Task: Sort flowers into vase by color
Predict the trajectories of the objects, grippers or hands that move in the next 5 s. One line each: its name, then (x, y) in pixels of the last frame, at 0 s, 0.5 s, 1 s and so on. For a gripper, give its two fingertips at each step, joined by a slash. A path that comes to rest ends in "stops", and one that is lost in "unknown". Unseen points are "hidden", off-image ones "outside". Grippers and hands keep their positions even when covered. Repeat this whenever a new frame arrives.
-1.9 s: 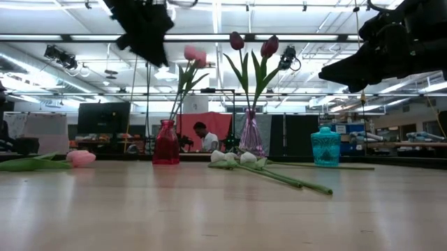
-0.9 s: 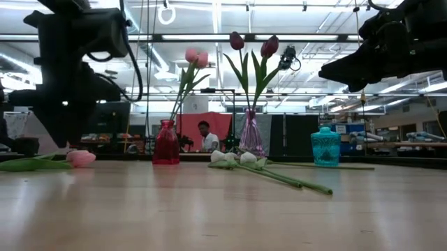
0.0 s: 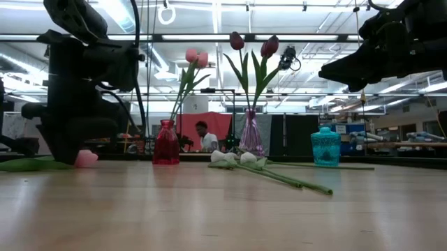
pink tulip: (39, 163) (84, 141) (128, 118) (167, 95) (192, 74) (202, 69) (202, 76) (205, 82) (211, 86) (216, 76) (208, 65)
robot's left gripper: (62, 169)/(67, 172) (98, 152)/(99, 152) (164, 106)/(164, 105) (210, 50)/(210, 50) (218, 39)/(218, 39) (222, 26)/(222, 25) (218, 42)/(218, 42) (218, 40)/(218, 40) (233, 53)/(234, 53) (232, 35)/(232, 34) (212, 20)/(213, 20)
robot's right gripper: (321, 70)/(318, 74) (321, 71)/(318, 75) (321, 71)/(318, 76) (322, 75)/(319, 78) (320, 61)/(319, 67) (311, 50)/(310, 56) (306, 60)/(306, 64) (306, 62)/(306, 67) (306, 64)/(306, 68) (306, 68)/(306, 72) (306, 70)/(306, 74)

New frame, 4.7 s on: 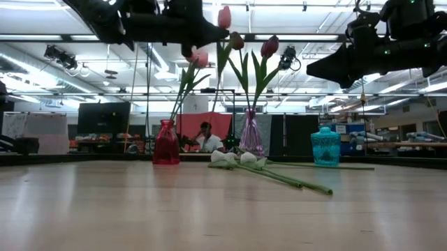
pink tulip: (218, 73) (201, 61) (184, 49) (179, 49) (175, 50) (171, 50) (172, 53) (173, 57) (173, 56) (172, 53) (170, 68)
robot's left gripper: (229, 33)/(229, 33) (212, 20)/(213, 20) (199, 9)/(199, 9) (189, 0)/outside (189, 17)/(189, 17) (180, 11)/(180, 10) (176, 10)/(176, 10) (183, 16)/(183, 16) (179, 8)/(179, 8) (174, 3)/(174, 2) (172, 26)/(172, 26)

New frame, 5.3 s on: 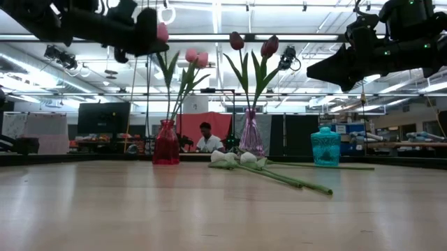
pink tulip: (168, 82) (159, 87) (158, 86) (162, 84) (168, 84) stops
white tulip: (281, 162) (281, 162) (281, 162) (281, 162) (281, 162) (281, 162) (281, 162) (281, 158) (280, 137) (279, 116) (295, 104)
white tulip: (277, 173) (277, 173) (277, 173) (277, 173) (277, 173) (277, 173) (277, 173) (278, 173) (287, 176) (296, 178) (295, 178)
robot's left gripper: (168, 47)/(169, 46) (157, 64)/(166, 61) (148, 60)/(154, 53) (148, 79)/(152, 68) (140, 107)/(143, 95) (144, 94)/(145, 80) (145, 79)/(142, 64) stops
robot's right gripper: (307, 71)/(307, 75) (307, 77)/(308, 83) (309, 87)/(311, 92) (300, 95)/(304, 100) (279, 135)/(285, 137) (270, 146)/(279, 143) (272, 154)/(278, 151) (272, 168)/(276, 166) (288, 163)/(288, 163) (286, 119)/(286, 120) (302, 108)/(303, 109)

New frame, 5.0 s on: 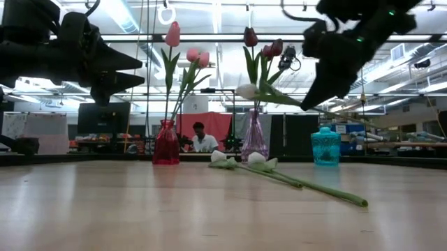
white tulip: (295, 104) (304, 79) (312, 61) (316, 71) (316, 71) (314, 76) (312, 80) (310, 85) (308, 89) (306, 93) (306, 93)
robot's left gripper: (145, 80)/(142, 65) (145, 75)/(143, 59) (145, 74)/(143, 58) (145, 75)/(144, 59) (145, 75)/(144, 60) (145, 74)/(145, 59) (145, 74)/(145, 59) (145, 77)/(145, 62) (145, 77)/(145, 62) (145, 76)/(145, 61) (146, 54)/(144, 35)
robot's right gripper: (302, 108)/(303, 109) (305, 72)/(305, 73) (309, 59)/(308, 59) (309, 68)/(309, 68) (309, 60)/(308, 60) (311, 55)/(312, 55) (310, 64)/(310, 64) (308, 84)/(310, 86) (315, 88)/(318, 94) (322, 93)/(325, 101) (329, 98)/(333, 108)

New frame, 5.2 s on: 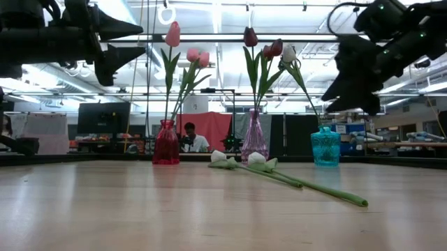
white tulip: (295, 178) (295, 178) (295, 178) (295, 178) (285, 167) (269, 74) (300, 49) (325, 46) (320, 56) (312, 64) (308, 79)
white tulip: (246, 168) (246, 168) (246, 168) (246, 168) (171, 172) stops
robot's left gripper: (146, 49)/(143, 29) (146, 50)/(144, 30) (146, 50)/(144, 30) (146, 48)/(144, 31) (146, 65)/(147, 56) (142, 49)/(145, 38) (143, 60)/(147, 53) (153, 66)/(156, 58) (155, 53)/(157, 49) (155, 52)/(157, 44) (149, 58)/(151, 49)
robot's right gripper: (322, 100)/(326, 111) (306, 132)/(314, 140) (269, 158)/(282, 159) (272, 176)/(281, 175) (291, 170)/(291, 170) (278, 81)/(278, 81) (299, 52)/(299, 52) (320, 36)/(320, 36) (317, 47)/(317, 47) (310, 56)/(310, 56) (306, 72)/(307, 72)

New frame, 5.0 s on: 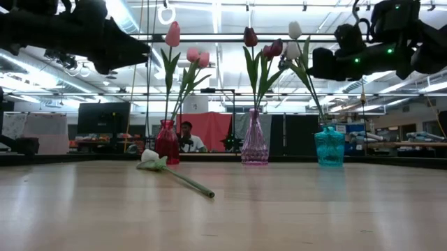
white tulip: (308, 79) (307, 84) (314, 85) stops
white tulip: (170, 172) (170, 172) (170, 172) (170, 172) (170, 172) (170, 172) (170, 172) (170, 172) (170, 172) (174, 173) (187, 169)
robot's left gripper: (149, 58)/(151, 49) (145, 67)/(146, 57) (145, 67)/(146, 58) (146, 61)/(146, 51) (144, 53)/(142, 42) (144, 54)/(142, 41) (144, 44)/(137, 30) (136, 48)/(133, 38) (136, 51)/(133, 42) (135, 54)/(132, 44) (135, 55)/(132, 45)
robot's right gripper: (306, 72)/(307, 72) (308, 79)/(311, 79) (313, 62)/(319, 61) (313, 46)/(321, 47) (314, 24)/(323, 33) (285, 71)/(294, 81) (243, 99)/(255, 108) (203, 137)/(220, 142) (158, 158)/(179, 159) (162, 177)/(173, 176) (195, 176)/(196, 176)

